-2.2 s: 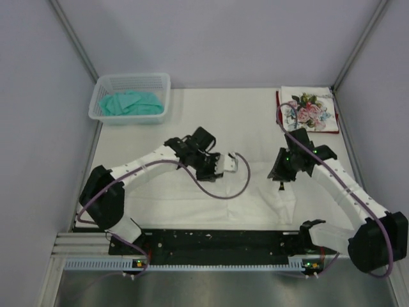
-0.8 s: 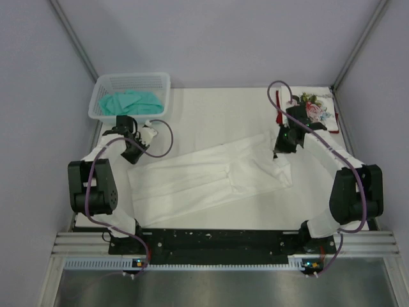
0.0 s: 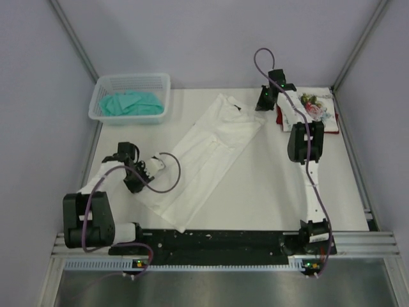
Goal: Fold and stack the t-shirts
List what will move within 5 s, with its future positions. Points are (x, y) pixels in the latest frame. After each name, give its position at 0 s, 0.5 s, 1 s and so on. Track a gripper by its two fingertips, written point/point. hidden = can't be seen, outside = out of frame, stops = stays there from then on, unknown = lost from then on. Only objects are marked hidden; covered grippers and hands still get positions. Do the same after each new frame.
white t-shirt with daisy print: (201, 162) (201, 162) (203, 162) (217, 159) (217, 159) (217, 160) (218, 160) (218, 152) (220, 141) (221, 138) (221, 138)
robot's left gripper: (138, 186)/(140, 191) (140, 177)/(141, 178) (162, 194)/(163, 197) (182, 188)/(181, 202) (180, 211)/(175, 223) (178, 214)/(175, 220) (179, 219)/(179, 219) (188, 189)/(188, 189) (194, 141)/(194, 141) (195, 135)/(195, 135) (183, 104)/(193, 116)
robot's right gripper: (256, 109)/(256, 110) (258, 119)/(259, 119) (244, 119)/(244, 119) (246, 105)/(253, 105) (232, 203)/(229, 186) (241, 228)/(235, 217) (235, 221)/(235, 220) (238, 187)/(238, 187) (241, 150)/(242, 149) (247, 145)/(248, 144) (256, 132)/(262, 124)

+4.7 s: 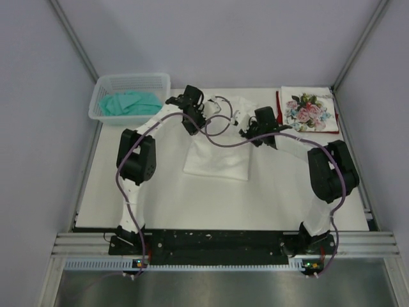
white t-shirt with daisy print: (221, 138) (221, 138) (221, 138) (221, 138) (225, 162) (223, 170) (224, 168) (224, 164) (226, 161) stops
robot's left gripper: (191, 127)/(195, 133) (184, 127)/(188, 140) (191, 160)/(189, 175) (188, 170)/(188, 170) (181, 187)/(181, 187) (180, 182)/(180, 182) (192, 140)/(192, 140) (198, 135)/(198, 135) (188, 124)/(193, 130) (207, 132)/(209, 134) (204, 136)/(206, 137)
robot's right gripper: (250, 139)/(251, 136) (244, 161)/(246, 147) (244, 183)/(243, 170) (244, 177)/(244, 176) (245, 201)/(245, 200) (252, 190)/(252, 190) (260, 155)/(260, 154) (259, 149)/(259, 149) (266, 137)/(273, 134) (253, 144)/(253, 144) (256, 148)/(257, 148)

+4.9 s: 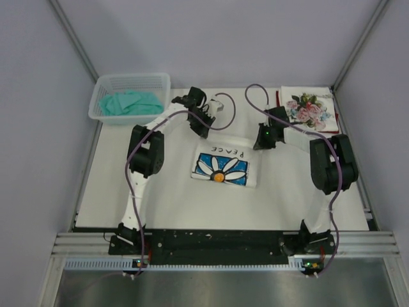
white t-shirt with daisy print: (226, 160) (226, 160) (228, 162) (228, 162) (227, 162) (226, 160) (234, 152) (258, 132) (281, 114) (297, 106) (303, 105)
robot's left gripper: (205, 136)/(206, 137) (199, 138)/(201, 140) (196, 172)/(198, 173) (194, 161)/(197, 165) (196, 157)/(200, 161) (193, 157)/(197, 161) (171, 135)/(182, 144) (166, 132)/(177, 142) (164, 132)/(175, 142) stops
robot's right gripper: (255, 148)/(256, 148) (247, 149)/(247, 149) (247, 180)/(248, 180) (258, 164)/(269, 168) (250, 159)/(256, 163) (251, 161)/(251, 161) (259, 151)/(259, 151) (278, 120)/(279, 120) (295, 98)/(295, 97) (317, 84)/(318, 84) (326, 85)/(327, 85)

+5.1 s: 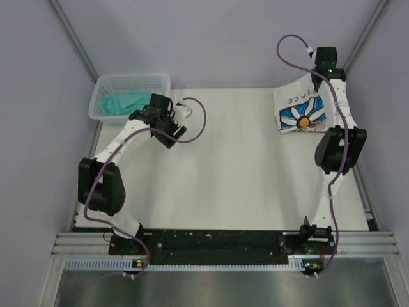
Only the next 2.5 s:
robot's left gripper: (163, 134)/(173, 144) (163, 136)/(173, 147) (161, 138)/(172, 149) (148, 149)/(164, 158) (150, 148)/(168, 157) (146, 147)/(165, 154)
robot's right gripper: (328, 88)/(328, 88) (331, 102)/(354, 98) (313, 89)/(339, 87) (278, 139)/(299, 137) (280, 156)/(302, 156) (282, 153)/(304, 153)

